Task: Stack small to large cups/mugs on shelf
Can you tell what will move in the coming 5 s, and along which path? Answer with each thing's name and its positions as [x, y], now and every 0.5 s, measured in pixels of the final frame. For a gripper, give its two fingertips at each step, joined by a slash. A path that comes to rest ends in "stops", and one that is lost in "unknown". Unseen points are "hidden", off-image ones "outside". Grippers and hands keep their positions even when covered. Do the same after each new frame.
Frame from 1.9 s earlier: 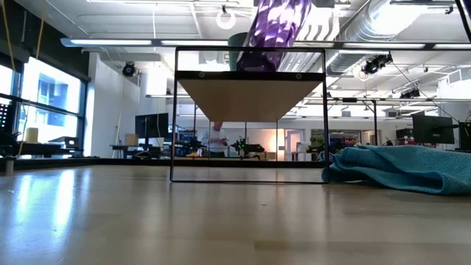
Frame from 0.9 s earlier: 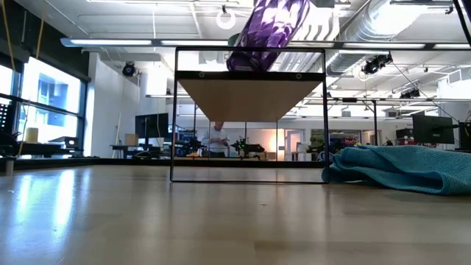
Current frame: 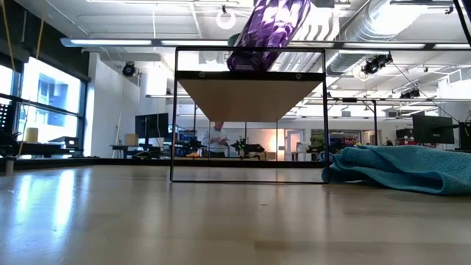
purple translucent cup: [269, 32] [270, 32] [271, 32] [267, 32] [266, 32] [265, 32] [263, 32] [261, 32] [262, 32] [271, 33] [282, 34]

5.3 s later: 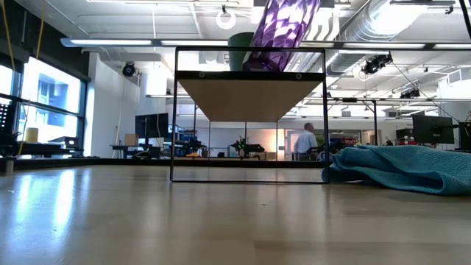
robot's right gripper: outside outside outside outside outside outside outside outside/[293, 2] outside outside outside

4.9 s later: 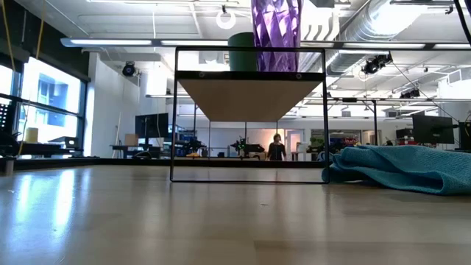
purple translucent cup: [277, 34] [270, 34] [266, 34] [262, 34] [261, 34] [258, 34] stops
robot's right gripper: outside outside/[266, 3] outside outside outside outside outside outside outside outside outside

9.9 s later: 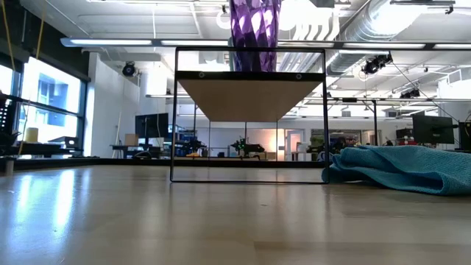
robot's left gripper: outside outside outside outside outside outside outside outside outside [125, 11]/outside [126, 13]/[117, 0]
robot's right gripper: outside outside outside outside outside outside [380, 19]/[372, 28] [375, 44]/[368, 52] [382, 61]/[373, 70] [380, 67]/[372, 75] [378, 79]/[371, 87]

